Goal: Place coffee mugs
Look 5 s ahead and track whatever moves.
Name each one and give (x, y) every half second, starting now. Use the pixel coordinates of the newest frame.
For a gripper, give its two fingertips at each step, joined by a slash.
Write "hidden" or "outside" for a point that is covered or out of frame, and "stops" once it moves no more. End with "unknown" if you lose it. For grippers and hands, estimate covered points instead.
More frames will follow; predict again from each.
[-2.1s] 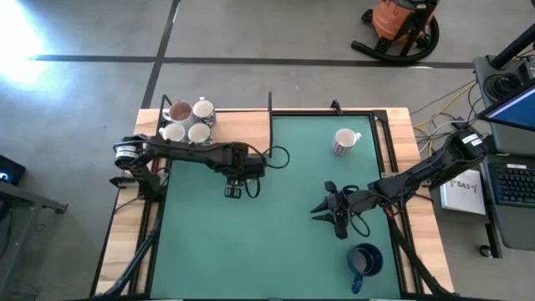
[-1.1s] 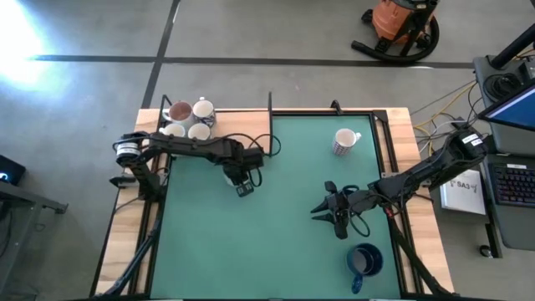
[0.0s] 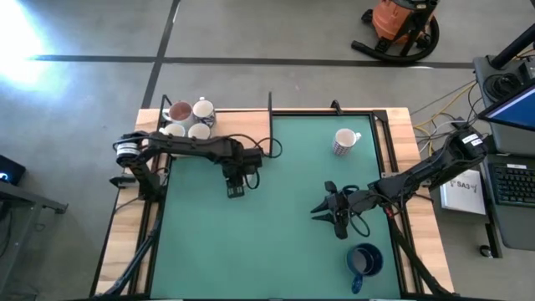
robot's left gripper: (237, 176)/(238, 182) (238, 180)/(238, 181) (242, 172)/(242, 173) (239, 153)/(239, 154) (235, 137)/(235, 138) (232, 128)/(232, 129) (230, 124)/(230, 124) (230, 123)/(231, 125) (234, 128)/(234, 131) (233, 130)/(234, 132) (236, 140)/(237, 142)

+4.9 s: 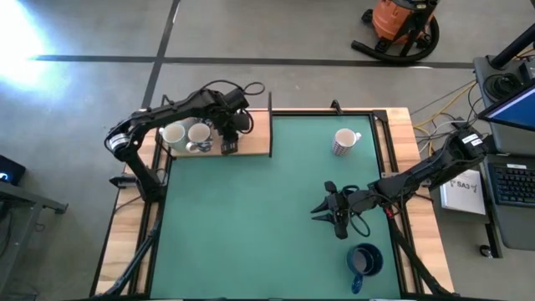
robot's left gripper: (237, 139)/(237, 141) (234, 136)/(234, 138) (231, 129)/(231, 131) (233, 131)/(233, 133) (247, 142)/(248, 145) (257, 161)/(257, 163) (256, 165)/(257, 168) (253, 167)/(254, 169) (250, 168)/(251, 171) stops
robot's right gripper: (312, 218)/(311, 214) (312, 218)/(311, 213) (312, 218)/(311, 213) (312, 218)/(311, 213) (312, 218)/(311, 213) (311, 218)/(310, 213) (309, 215)/(308, 211) (315, 177)/(317, 173) (337, 149)/(339, 146) (337, 145)/(340, 143) (335, 146)/(338, 142)

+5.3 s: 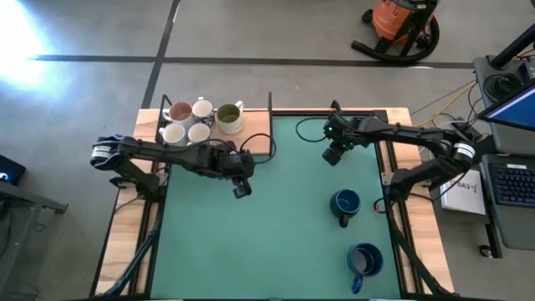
white mug with red pattern: hidden hidden hidden (286, 178) (269, 172) (256, 169) (252, 168) stops
robot's left gripper: (247, 168)/(247, 171) (240, 163)/(241, 166) (236, 158)/(237, 160) (232, 156)/(233, 159) (229, 154)/(230, 156) (226, 157)/(227, 159) (224, 159)/(225, 161) (224, 158)/(225, 161) (223, 160)/(224, 162) (223, 161)/(224, 164) (228, 162)/(229, 165)
robot's right gripper: (334, 146)/(336, 144) (327, 156)/(327, 156) (307, 179)/(307, 179) (289, 187)/(289, 187) (273, 181)/(273, 180) (260, 179)/(259, 179) (255, 176)/(254, 175) (253, 175)/(252, 173) (255, 179)/(253, 173) (280, 179)/(279, 174) (321, 192)/(323, 188)

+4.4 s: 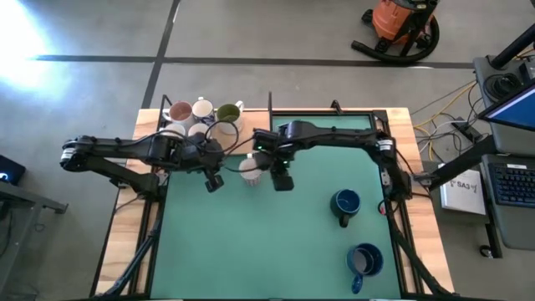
dark teal mug with black handle: (345, 206) (345, 206) (345, 206) (345, 206) (335, 204) (315, 201) (293, 195) (288, 193) stops
robot's left gripper: (223, 160)/(224, 163) (226, 163)/(227, 165) (230, 162)/(232, 164) (230, 162)/(231, 164) (230, 162)/(231, 164) (230, 162)/(232, 164) (231, 168)/(232, 170) (237, 177)/(237, 179) (246, 179)/(246, 182) stops
robot's right gripper: (272, 179)/(271, 173) (315, 187)/(316, 183) (335, 200)/(339, 197) (333, 207)/(336, 204) (333, 209)/(333, 209) (306, 213)/(306, 212) (288, 208)/(288, 207) (282, 202)/(282, 200) (284, 203)/(284, 196) (290, 196)/(291, 189) (294, 198)/(295, 190)

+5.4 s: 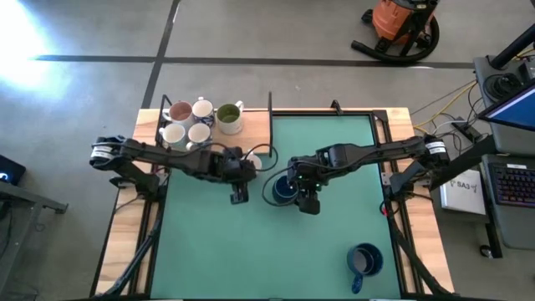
robot's left gripper: (249, 175)/(250, 178) (247, 170)/(248, 177) (251, 174)/(251, 178) (252, 176)/(252, 177) (251, 155)/(251, 156) (249, 145)/(249, 145) (254, 143)/(254, 145) (257, 136)/(256, 141) (256, 135)/(255, 142) (257, 140)/(256, 144) (257, 136)/(257, 136)

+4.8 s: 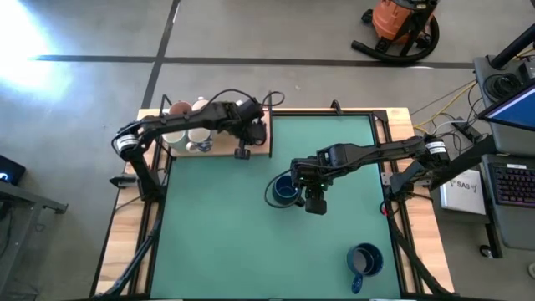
robot's left gripper: (257, 139)/(257, 139) (257, 128)/(257, 129) (256, 122)/(256, 123) (255, 121)/(255, 122) (255, 118)/(255, 121) (254, 118)/(254, 120) (254, 114)/(254, 116) (251, 150)/(251, 153) (253, 182)/(253, 185) (259, 200)/(258, 203) (260, 203)/(260, 206)
robot's right gripper: (307, 197)/(307, 191) (307, 197)/(307, 191) (306, 196)/(307, 189) (306, 195)/(307, 189) (307, 195)/(307, 189) (307, 195)/(308, 189) (309, 196)/(309, 189) (318, 203)/(318, 197) (340, 220)/(343, 214) (364, 248)/(365, 241) (366, 246)/(366, 239)

